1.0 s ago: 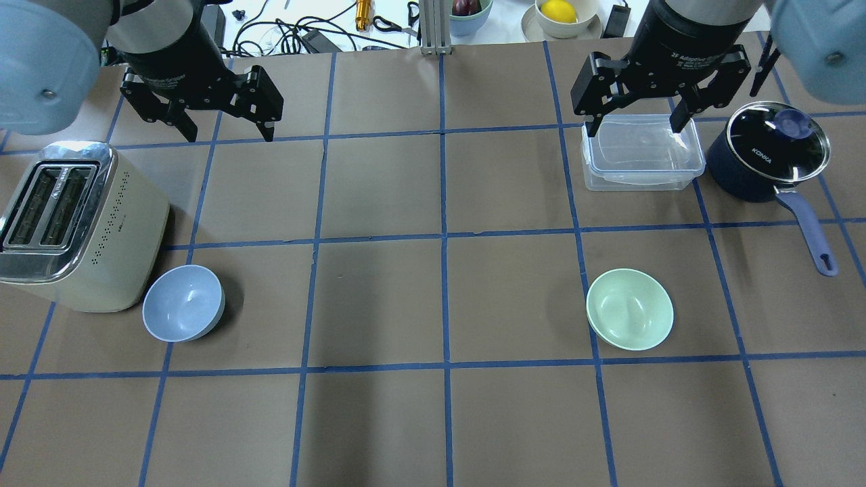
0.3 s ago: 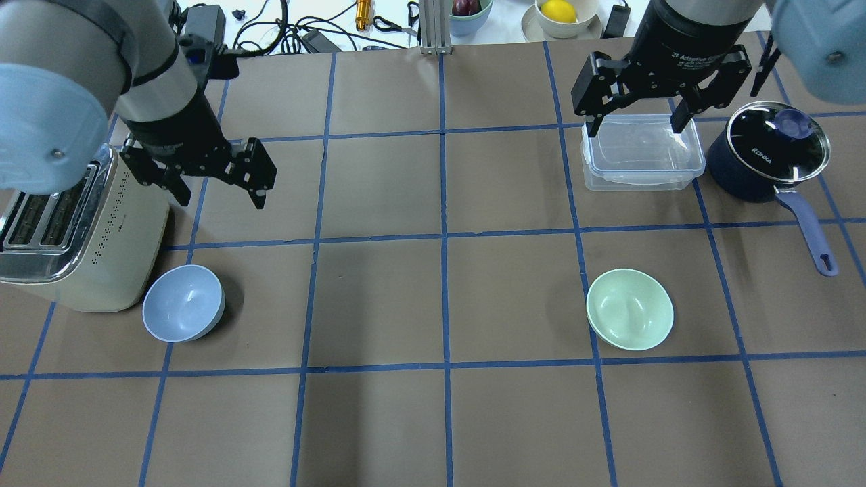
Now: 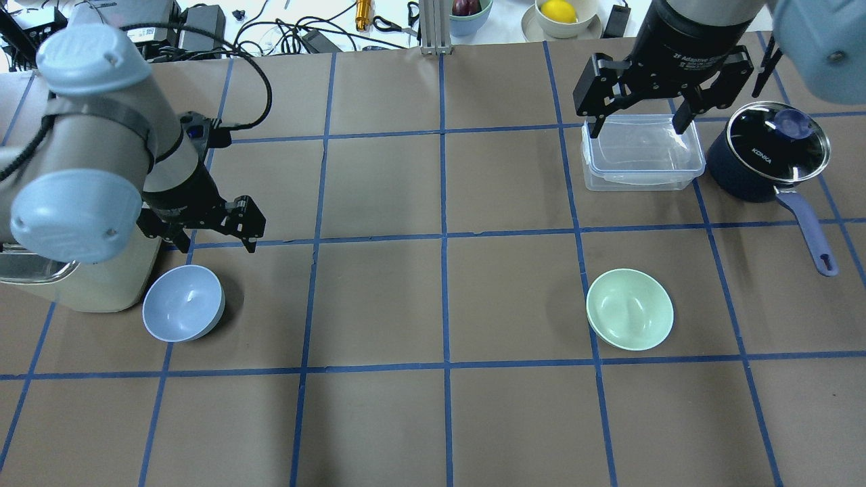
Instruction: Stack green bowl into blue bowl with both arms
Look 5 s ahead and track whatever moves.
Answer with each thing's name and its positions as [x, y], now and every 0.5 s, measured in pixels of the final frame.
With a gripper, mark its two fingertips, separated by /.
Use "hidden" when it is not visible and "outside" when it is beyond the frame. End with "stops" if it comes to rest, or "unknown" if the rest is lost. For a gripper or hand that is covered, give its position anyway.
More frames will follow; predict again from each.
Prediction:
blue bowl: [184, 303] [184, 303] [184, 303] [216, 282] [250, 260] [369, 239] [423, 245] [429, 245] [432, 244] stops
green bowl: [629, 310] [629, 310] [629, 310] [629, 310] [629, 310] [629, 310] [629, 310] [629, 310] [629, 310] [629, 310] [588, 269]
robot's left gripper: [190, 246]/[251, 245] [203, 290]/[256, 289] [208, 304]/[253, 304] [223, 300]/[228, 300] [282, 260]/[284, 260] [411, 221]/[413, 221] [459, 232]/[461, 231] [434, 201]/[460, 197] [298, 164]/[354, 164] [187, 143]/[259, 143] [172, 129]/[245, 128]
robot's right gripper: [595, 129]/[673, 126] [595, 129]/[673, 126] [595, 129]/[672, 126] [594, 129]/[672, 126] [594, 129]/[672, 126] [609, 131]/[687, 127] [678, 161]/[749, 157] [665, 240]/[724, 238] [645, 287]/[698, 286] [643, 307]/[675, 306] [654, 290]/[657, 290]

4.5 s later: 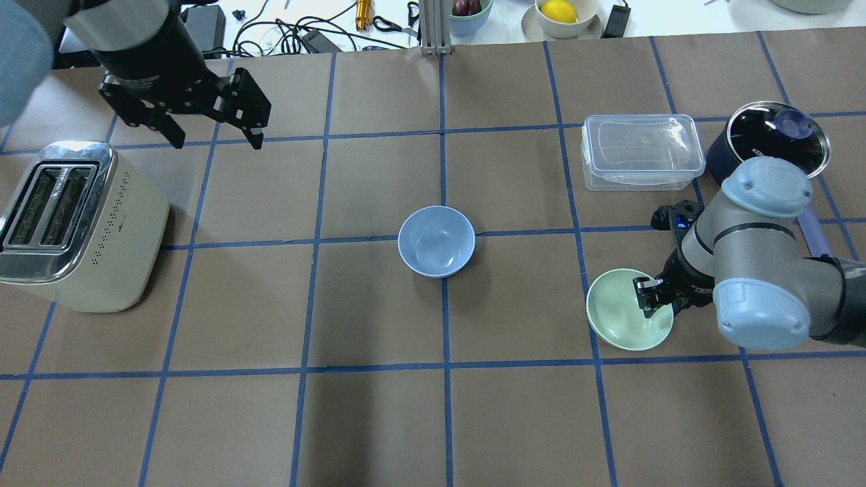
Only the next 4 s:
green bowl: [629, 310] [588, 269] [548, 228] [496, 221] [438, 231] stops
robot's left gripper: [187, 143]/[259, 143] [172, 129]/[245, 128] [176, 123]/[248, 123] stops
robot's right gripper: [643, 307]/[675, 306] [654, 290]/[657, 290] [604, 231]/[607, 231] [509, 223]/[512, 224] [473, 238]/[475, 239] [470, 222]/[499, 228] [524, 159]/[583, 171] [582, 142]/[655, 146] [588, 132]/[666, 133]

